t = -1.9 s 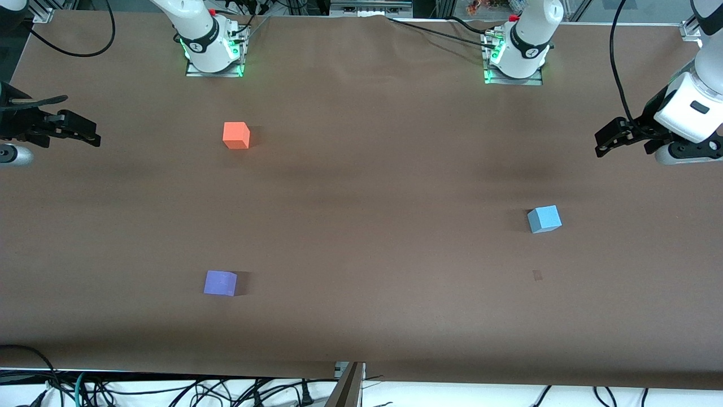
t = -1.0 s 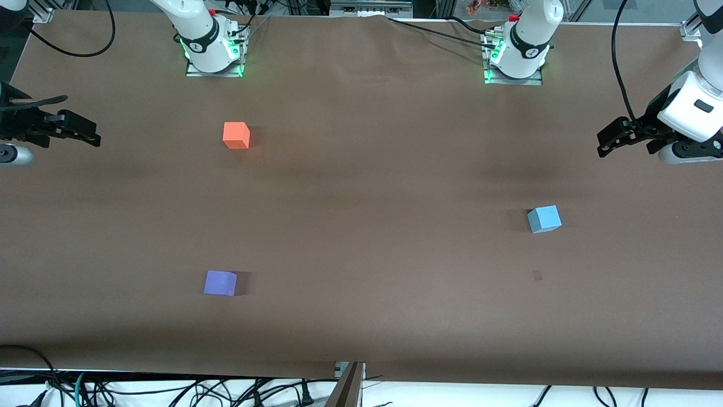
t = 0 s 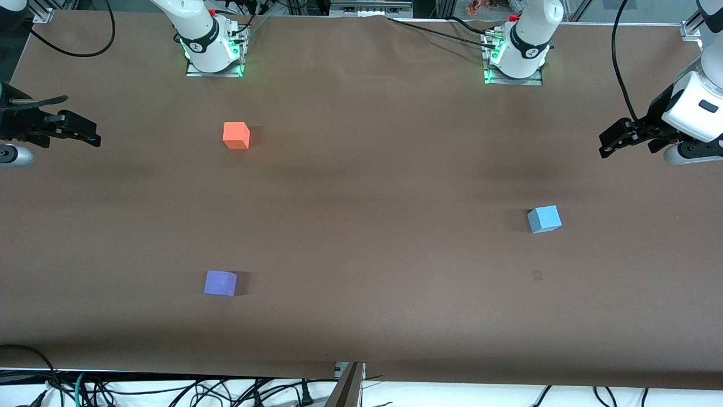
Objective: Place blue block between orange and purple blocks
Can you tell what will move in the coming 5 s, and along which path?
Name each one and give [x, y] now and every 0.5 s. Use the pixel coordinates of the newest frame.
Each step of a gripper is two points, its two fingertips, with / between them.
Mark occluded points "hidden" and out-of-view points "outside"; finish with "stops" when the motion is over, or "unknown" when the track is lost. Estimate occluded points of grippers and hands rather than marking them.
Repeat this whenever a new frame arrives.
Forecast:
light blue block: [544, 219] [544, 219] [544, 219] [544, 219] [544, 219] [544, 219] [542, 220] [501, 219] [416, 212] hidden hidden
robot's left gripper: [603, 154]/[648, 148] [602, 154]/[647, 148] [593, 165]/[636, 159] [549, 210]/[583, 204] [540, 225]/[568, 218] [534, 226]/[561, 218] [533, 223]/[550, 218] [497, 217]/[516, 215] [407, 212]/[426, 211] [342, 204]/[359, 201] [325, 199]/[352, 194]
robot's right gripper: [50, 143]/[97, 142] [51, 144]/[97, 143] [52, 144]/[98, 144] [50, 145]/[97, 144] [50, 145]/[97, 144] [50, 145]/[97, 144] [50, 145]/[97, 144] [50, 145]/[97, 144] [52, 152]/[98, 152] [63, 165]/[105, 165] [78, 175]/[118, 175]

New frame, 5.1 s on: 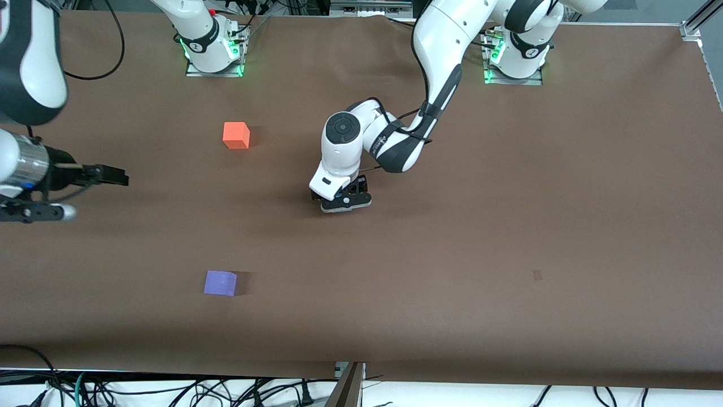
light blue block: hidden [339, 198] [339, 198] [339, 198] [339, 198] [339, 198] [339, 198] [324, 203] [294, 212] [263, 220] [225, 215]
robot's left gripper: [323, 200]/[353, 196] [370, 226]/[402, 214] [466, 199]/[507, 188] [589, 149]/[632, 139] [584, 157]/[625, 147] [590, 153]/[633, 152] [602, 154]/[646, 152] [617, 154]/[663, 152] [614, 154]/[660, 152] [613, 154]/[659, 152] [608, 156]/[653, 155]
robot's right gripper: [87, 182]/[126, 181] [172, 202]/[209, 197] [246, 207]/[281, 201] [303, 207]/[335, 202] [322, 200]/[352, 194] [324, 200]/[353, 194] [323, 200]/[352, 194] [328, 199]/[351, 194] [323, 207]/[341, 203] [251, 216]/[271, 217] [215, 211]/[234, 212]

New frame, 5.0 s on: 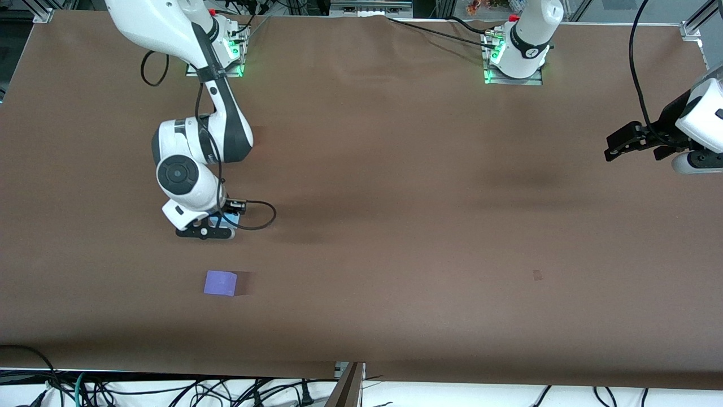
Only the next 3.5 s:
robot's right gripper: [215, 211]/[235, 212] [217, 204]/[235, 204] [213, 202]/[233, 202] [192, 206]/[225, 204] [133, 193]/[172, 189] [105, 167]/[150, 159] [38, 135]/[87, 130] [59, 133]/[106, 129]

